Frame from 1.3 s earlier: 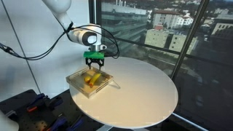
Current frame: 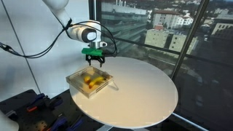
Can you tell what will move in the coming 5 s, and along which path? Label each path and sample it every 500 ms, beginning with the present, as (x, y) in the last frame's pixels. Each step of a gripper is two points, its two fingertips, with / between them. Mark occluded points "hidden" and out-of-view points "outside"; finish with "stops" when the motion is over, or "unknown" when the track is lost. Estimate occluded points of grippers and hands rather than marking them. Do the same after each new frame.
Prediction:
gripper: (101, 67)/(91, 65) (99, 64)/(90, 62) (98, 60)/(88, 58) (95, 57)/(86, 54) (93, 55)/(83, 52) (90, 53)/(81, 50) (89, 52)/(79, 50) (89, 52)/(79, 50) (89, 52)/(79, 50) (89, 52)/(80, 50) (88, 50)/(78, 47)

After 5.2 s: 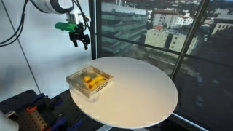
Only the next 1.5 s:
gripper: (86, 50)/(77, 47) (83, 51)/(73, 49) (80, 52)/(71, 49) (80, 52)/(71, 49)

